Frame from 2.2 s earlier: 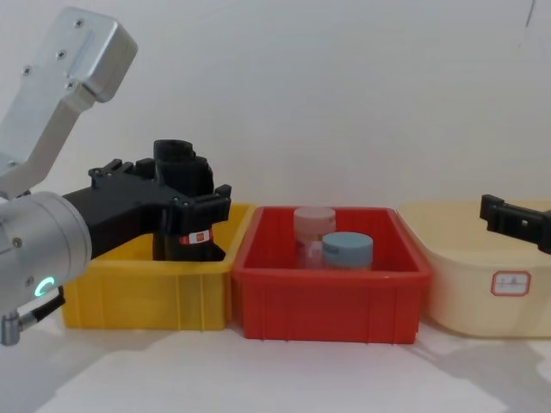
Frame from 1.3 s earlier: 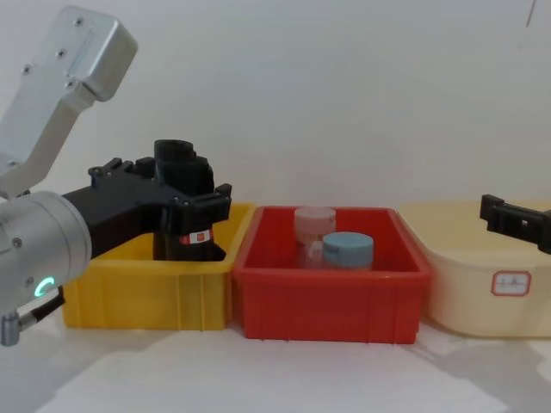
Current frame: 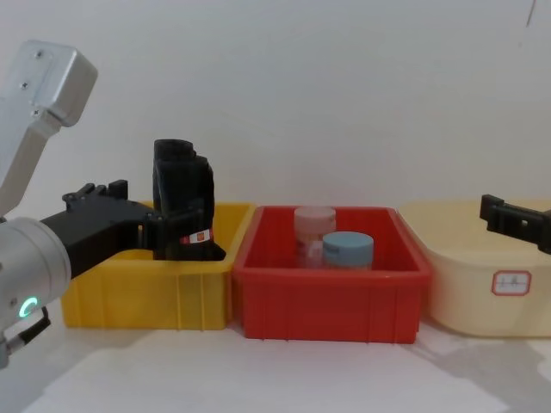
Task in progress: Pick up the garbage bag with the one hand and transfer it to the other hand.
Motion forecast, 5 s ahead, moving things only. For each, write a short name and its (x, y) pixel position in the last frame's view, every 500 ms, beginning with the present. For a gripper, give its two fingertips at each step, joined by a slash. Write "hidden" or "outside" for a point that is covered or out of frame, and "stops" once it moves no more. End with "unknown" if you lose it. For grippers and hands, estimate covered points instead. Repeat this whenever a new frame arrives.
black garbage bag roll: (189, 238) (189, 238) (194, 237) (200, 232) (208, 203) (229, 135) (296, 135) (363, 135) (403, 127) (438, 117) (453, 113)
robot's left gripper: (131, 186)/(203, 205) (141, 180)/(209, 196) (161, 174)/(221, 188) (198, 175)/(232, 183) (207, 148)/(235, 153) (228, 54)/(253, 61) (307, 40)/(331, 46) (377, 69)/(401, 74) (417, 67)/(441, 72) (465, 45)/(491, 50) (461, 44)/(488, 48)

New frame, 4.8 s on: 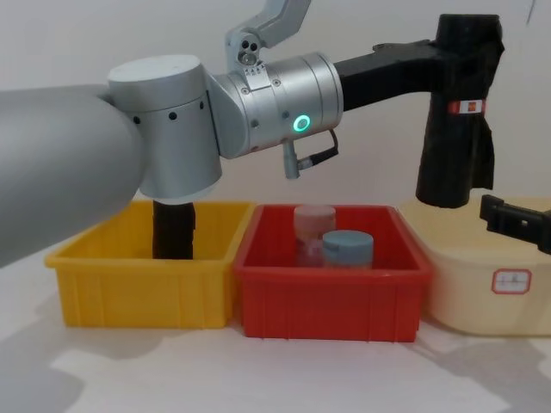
black garbage bag roll: (458, 111) (444, 115) stops
robot's left gripper: (470, 40)/(497, 45) (452, 46)/(479, 49) (446, 47)/(473, 50) stops
robot's right gripper: (482, 197)/outside (482, 197)/outside (471, 192)/(549, 181) (445, 181)/(522, 172) (419, 167)/(494, 157) (401, 165)/(475, 155) (398, 172)/(468, 165) (389, 164)/(458, 159) (385, 157)/(448, 153) (398, 158)/(433, 155) (398, 158)/(433, 156)

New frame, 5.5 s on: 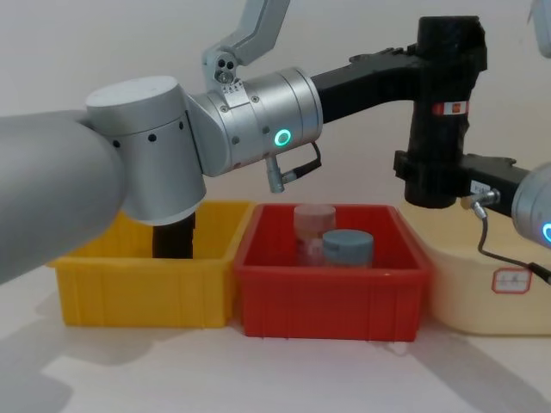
black garbage bag roll: (442, 112) (466, 113) (520, 120) hidden (548, 193) (548, 193) (548, 193) (548, 193) (548, 193) hidden hidden
robot's left gripper: (432, 46)/(487, 52) (426, 46)/(492, 53) (426, 46)/(492, 53) (426, 46)/(492, 53) (426, 46)/(492, 53) (422, 45)/(487, 53) (369, 34)/(436, 45) (272, 23)/(344, 36) (159, 26)/(238, 35) (118, 25)/(199, 34) (105, 25)/(188, 33)
robot's right gripper: (399, 152)/(434, 150) (416, 149)/(450, 148) (478, 157)/(512, 155) outside outside outside (527, 124)/outside (469, 157)/(532, 149) (427, 175)/(489, 162) (389, 189)/(448, 165) (346, 217)/(401, 184)

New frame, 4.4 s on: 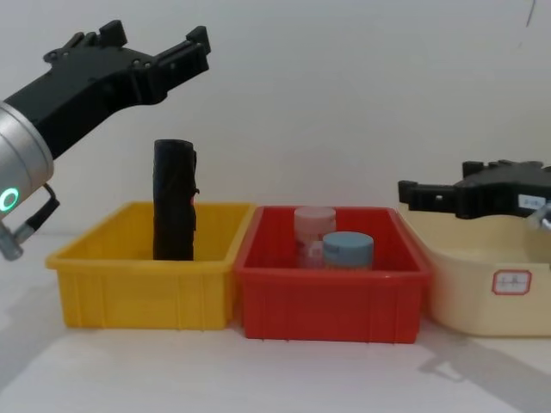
clear jar with blue lid: (347, 276) (347, 276) (347, 276) (347, 276) (347, 276) (347, 276) (347, 276) (349, 276) (355, 263) (370, 221) (424, 232)
robot's left gripper: (123, 25)/(204, 34) (107, 25)/(189, 33) (102, 25)/(185, 33) stops
robot's right gripper: (398, 185)/(459, 163) (353, 212)/(409, 180) (325, 226)/(379, 199) (307, 220)/(362, 201) (301, 222)/(356, 201) (303, 232)/(357, 209) (307, 242)/(360, 219) (314, 248)/(362, 228) (325, 240)/(361, 226) (336, 166)/(374, 159) (407, 95)/(445, 91)

